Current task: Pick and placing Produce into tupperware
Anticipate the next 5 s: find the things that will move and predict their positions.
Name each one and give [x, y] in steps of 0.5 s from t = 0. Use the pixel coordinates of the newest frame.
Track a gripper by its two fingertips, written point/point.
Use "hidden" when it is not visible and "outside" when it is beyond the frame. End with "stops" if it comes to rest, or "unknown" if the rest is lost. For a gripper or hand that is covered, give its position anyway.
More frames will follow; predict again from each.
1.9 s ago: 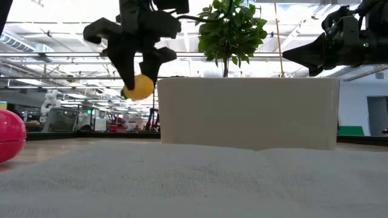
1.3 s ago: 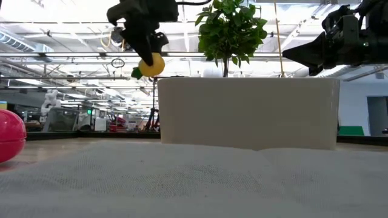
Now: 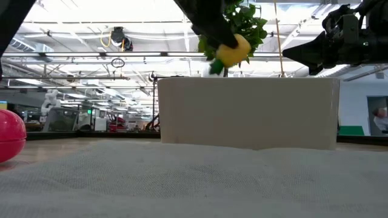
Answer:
yellow toy lemon: [232, 51] [264, 64] [275, 71] hidden hidden hidden hidden hidden hidden hidden hidden
robot's left gripper: [241, 57]/[236, 47] [279, 51]/[273, 39] [286, 85]/[277, 80] [287, 113]/[277, 111] [283, 117]/[267, 118] [285, 115]/[269, 117] [291, 111]/[278, 109] [293, 130]/[280, 130] [293, 133]/[275, 132] [282, 101]/[264, 101] [257, 65]/[251, 65]

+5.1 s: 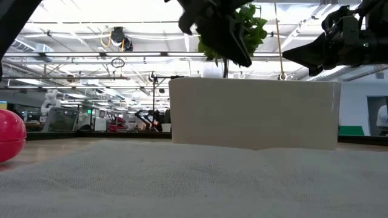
robot's left gripper: [249, 63]/[246, 63] [210, 26]/[210, 26] outside outside outside [129, 20]/[129, 20] [110, 28]/[110, 28] [107, 39]/[107, 39] stops
robot's right gripper: [283, 55]/[283, 55] [283, 55]/[283, 55] [283, 57]/[283, 57] [283, 57]/[283, 57] [283, 57]/[283, 57] [283, 56]/[283, 56] [287, 49]/[287, 49] [284, 61]/[284, 61] [268, 85]/[268, 85] [264, 99]/[264, 99] [266, 106]/[266, 106]

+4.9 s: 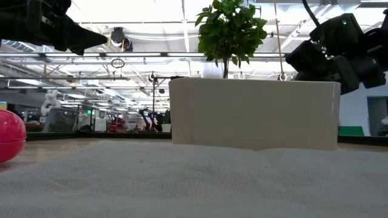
robot's left gripper: [107, 40]/[107, 40] [107, 40]/[107, 40] [107, 40]/[107, 40] [107, 41]/[107, 41] [107, 42]/[106, 41] [107, 43]/[106, 42] [103, 41]/[102, 40] [91, 11]/[82, 5] outside outside outside
robot's right gripper: [266, 105]/[266, 105] [268, 108]/[268, 108] [268, 105]/[268, 105] [268, 83]/[268, 83] [282, 62]/[282, 62] [284, 49]/[284, 49] [291, 43]/[291, 43] [291, 46]/[291, 46] [291, 48]/[291, 48] [291, 52]/[291, 52] [291, 52]/[291, 52]

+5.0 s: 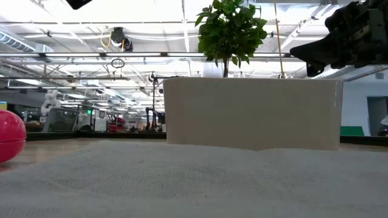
red toy tomato: [1, 136] [1, 136] [1, 136] [1, 136] [1, 136] [1, 136] [1, 136] [1, 136] [1, 136] [4, 136] [8, 131]
robot's left gripper: outside outside [14, 2]/outside [36, 1]/outside [46, 27]/outside [45, 77]/outside [35, 123]/outside [19, 137]/outside [21, 154]/outside [19, 165]/outside [12, 162]/outside

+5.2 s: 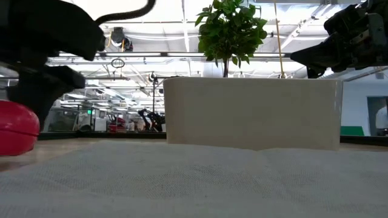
red toy tomato: [8, 128] [37, 102] [74, 60] [113, 16] [149, 1] [188, 8] [222, 26] [257, 44] [275, 71] [278, 90] hidden
robot's left gripper: [23, 154]/outside [56, 133]/[4, 133] [85, 81]/[53, 66] [132, 33]/[112, 7] [165, 13]/outside [201, 24]/[195, 2] [256, 57]/[251, 50] [281, 64]/[264, 64] [293, 76]/[275, 77] [298, 96]/[278, 99] [292, 105]/[270, 113]

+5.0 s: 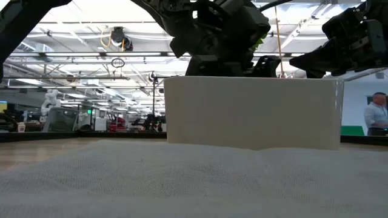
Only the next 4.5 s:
robot's left gripper: [292, 105]/[270, 113] [291, 106]/[269, 112] [291, 106]/[268, 112] [291, 106]/[268, 112] [291, 107]/[270, 111] [294, 104]/[276, 105] [297, 105]/[284, 104] [287, 113]/[276, 107] [292, 108]/[281, 102] [289, 51]/[281, 40]

